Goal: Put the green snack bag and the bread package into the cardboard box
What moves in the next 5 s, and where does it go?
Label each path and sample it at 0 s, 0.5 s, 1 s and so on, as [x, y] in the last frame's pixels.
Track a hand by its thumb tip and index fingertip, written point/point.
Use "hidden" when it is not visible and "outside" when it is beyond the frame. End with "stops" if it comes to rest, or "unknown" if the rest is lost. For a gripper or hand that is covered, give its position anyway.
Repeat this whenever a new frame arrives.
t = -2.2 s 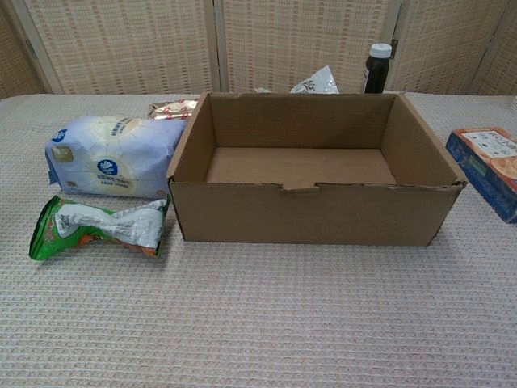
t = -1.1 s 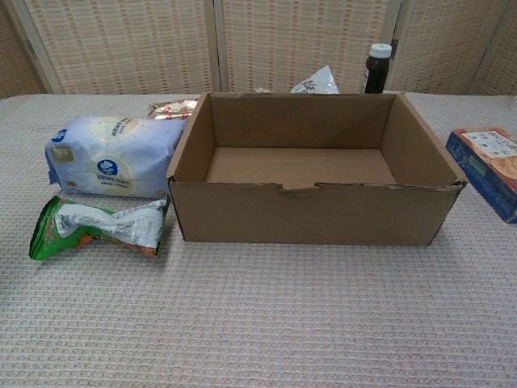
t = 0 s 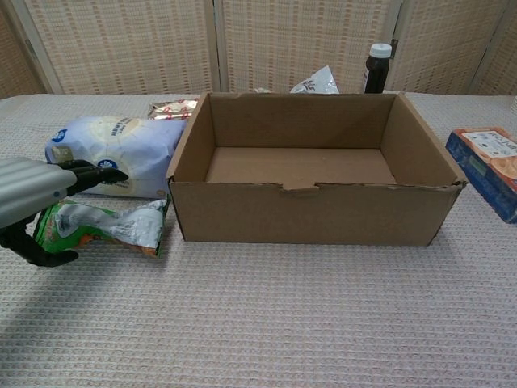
green snack bag: [99, 227] [99, 227] [98, 228] [97, 221] [65, 194] [61, 108] [126, 45] [236, 72] [275, 113] [288, 160] [289, 175]
five-fingered robot hand: [77, 255]/[128, 178] [94, 246]/[138, 178] [97, 244]/[131, 193] [103, 228]/[120, 196] [71, 201]/[82, 164] [57, 115]/[69, 75] [120, 51]/[133, 8] [240, 80]/[252, 29] [276, 102]/[297, 45] [250, 105]/[280, 36] [181, 119]/[218, 56]

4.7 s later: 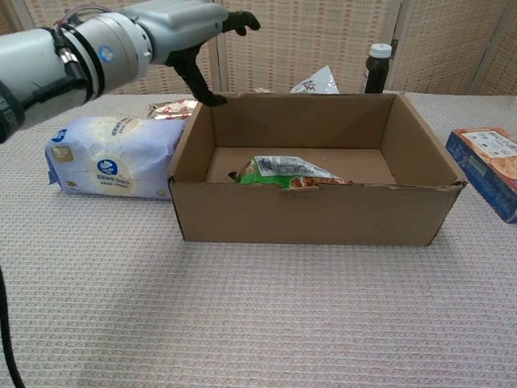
pale blue tissue pack: [115, 157] [115, 157] [115, 157] [115, 157] [114, 157] [105, 147] [105, 75] [188, 42] [316, 74] [328, 97] [318, 142]
five-fingered robot hand: [226, 100]/[258, 28] [151, 131]/[190, 74] [121, 156]/[163, 107] [105, 159]/[146, 114] [103, 167]/[139, 121] [94, 155]/[125, 112] [91, 82]/[123, 33] [172, 47]/[202, 3] [291, 87]/[325, 21] [305, 97]/[340, 36] [288, 92]/[328, 28]

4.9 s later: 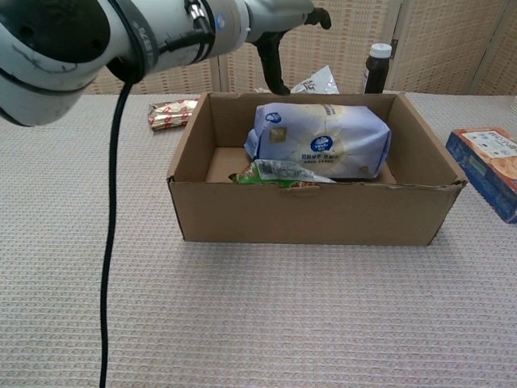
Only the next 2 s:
robot's left hand: [303, 54] outside outside outside outside

